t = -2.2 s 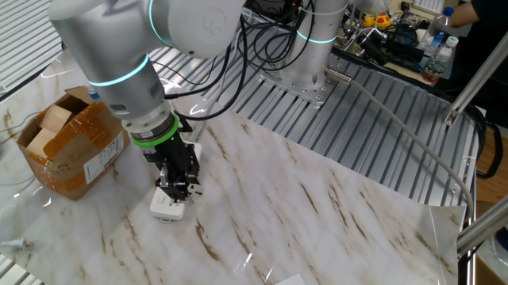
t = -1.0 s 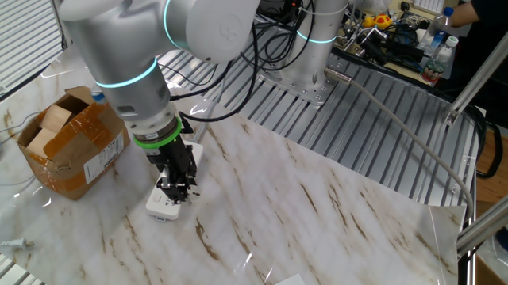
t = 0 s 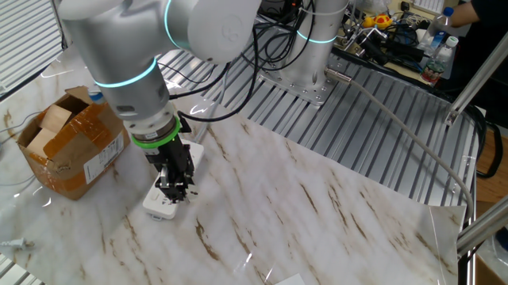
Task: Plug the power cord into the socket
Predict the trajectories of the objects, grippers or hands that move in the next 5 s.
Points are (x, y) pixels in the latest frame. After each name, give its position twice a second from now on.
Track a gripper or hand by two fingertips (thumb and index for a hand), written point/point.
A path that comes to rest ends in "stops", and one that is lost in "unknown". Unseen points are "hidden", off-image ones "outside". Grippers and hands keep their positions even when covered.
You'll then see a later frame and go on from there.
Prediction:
white plug adapter: (185, 191) (186, 189) (186, 188) (182, 188) (179, 188) (175, 189) (173, 189) stops
gripper: (187, 202)/(191, 188) (188, 201)/(194, 187) (186, 202)/(191, 188) (181, 199)/(185, 184) (177, 200)/(181, 184) (175, 198)/(179, 183) (173, 198)/(177, 183) (171, 199)/(175, 184) stops

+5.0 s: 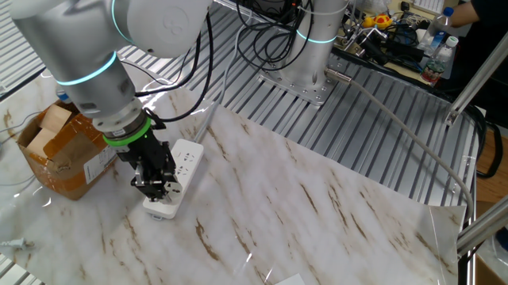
white plug adapter: (171, 190) (171, 190) (171, 191) (171, 191) (177, 199) (188, 205) (217, 210) stops
human hand on the right: outside outside outside outside outside outside outside outside (433, 1)/(425, 2) (438, 3)/(433, 2) (440, 3)/(436, 2)
gripper: (169, 200)/(175, 186) (169, 200)/(176, 186) (169, 201)/(175, 187) (169, 200)/(175, 187) (169, 201)/(175, 187) (166, 204)/(175, 184) (166, 203)/(176, 183) (168, 204)/(179, 183) (173, 195)/(177, 181) (179, 183)/(179, 183) (188, 176)/(188, 176)

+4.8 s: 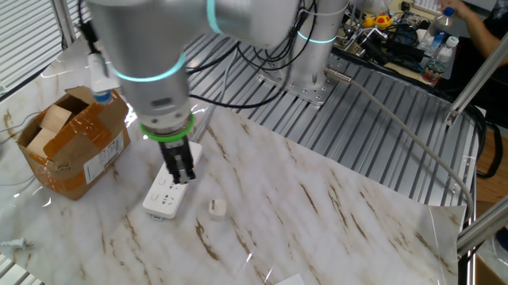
white plug adapter: (217, 209) hidden hidden hidden (213, 237) (213, 233) (211, 222) (209, 216) stops
human hand on the left: outside outside outside (191, 230)/(209, 210) (194, 241)/(220, 219) (207, 240)/(216, 223) (206, 234)/(221, 214) outside outside outside outside
human hand on the right: (441, 4)/(437, 2) (439, 3)/(433, 2) (436, 2)/(429, 3) stops
gripper: (185, 180)/(185, 180) (191, 173)/(191, 173) (197, 172)/(197, 172) (215, 161)/(215, 161) (225, 155)/(225, 155) (228, 150)/(228, 150) (228, 148)/(228, 148) (228, 148)/(228, 148) (228, 148)/(228, 148) (219, 158)/(219, 158) (212, 173)/(212, 173)

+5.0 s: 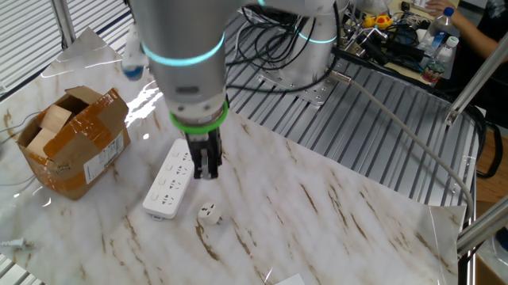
gripper: (212, 173)/(212, 173) (212, 187)/(212, 187) (210, 194)/(210, 194) (210, 196)/(210, 196) (202, 207)/(204, 198) (200, 212)/(206, 196) (201, 214)/(208, 198) (201, 219)/(212, 196) (205, 216)/(216, 194) (205, 218)/(216, 196) (207, 219)/(218, 197)

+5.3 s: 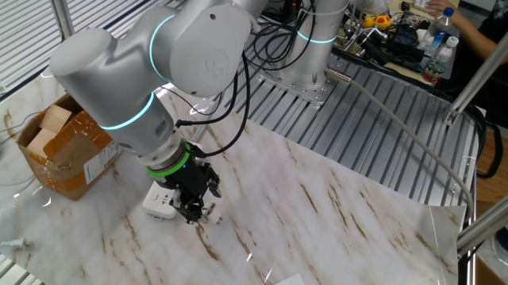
white plug adapter: (210, 215) (211, 212) (212, 210) (215, 207) (215, 201) (211, 194) (201, 191) (189, 190) (175, 191) (161, 191) (160, 189)
human hand on the right: (434, 1)/(426, 3) (434, 1)/(426, 3) (434, 1)/(426, 3) (434, 1)/(426, 3) (434, 1)/(426, 3) (434, 1)/(426, 3) (434, 1)/(426, 3) (433, 1)/(425, 3) (432, 1)/(423, 2) (441, 5)/(437, 2) (438, 3)/(433, 1)
gripper: (207, 220)/(219, 198) (209, 220)/(221, 198) (211, 218)/(221, 200) (213, 217)/(221, 202) (215, 210)/(223, 195) (214, 201)/(221, 187) (207, 198)/(213, 183) (191, 193)/(199, 178) (175, 196)/(184, 181) (161, 194)/(170, 179) (155, 195)/(164, 181)

